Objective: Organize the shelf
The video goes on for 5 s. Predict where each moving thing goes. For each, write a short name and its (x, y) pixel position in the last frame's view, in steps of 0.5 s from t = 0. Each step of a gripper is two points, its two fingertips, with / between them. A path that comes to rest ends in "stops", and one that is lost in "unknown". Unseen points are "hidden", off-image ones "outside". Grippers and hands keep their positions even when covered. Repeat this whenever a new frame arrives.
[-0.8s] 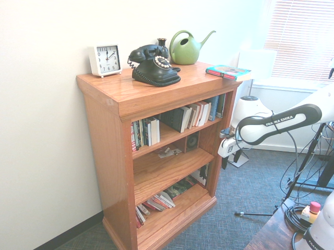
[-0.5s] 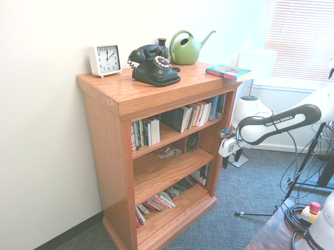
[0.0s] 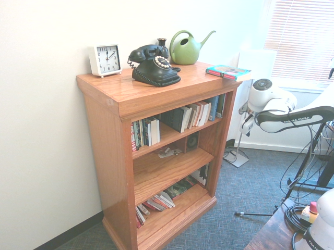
teal and red book: (228, 73) (228, 73) (228, 73) (228, 73) (228, 73) (228, 73) (228, 72) (231, 70) (233, 68) (250, 77) (242, 104)
robot gripper: (247, 136)/(259, 128) (259, 111)/(267, 95) (250, 100)/(256, 83) (242, 91)/(247, 73) (239, 88)/(242, 71) (235, 86)/(238, 69) (232, 83)/(235, 68) (235, 78)/(237, 69) (237, 74)/(239, 69) (256, 83)/(259, 79) (250, 111)/(254, 108)

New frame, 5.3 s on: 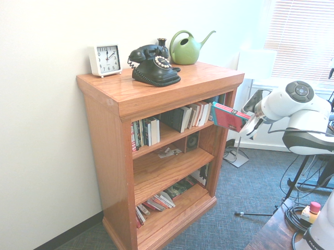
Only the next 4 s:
teal and red book: (232, 119) (220, 130) (202, 133) (186, 136) (179, 134) (173, 130) (170, 129) (169, 129) (167, 129)
robot gripper: (241, 126)/(244, 123) (228, 136)/(232, 133) (209, 139)/(212, 136) (192, 142)/(196, 139) (184, 140)/(188, 137) (177, 134)/(180, 131) (173, 134)/(178, 130) (170, 135)/(178, 130) (166, 135)/(177, 130)

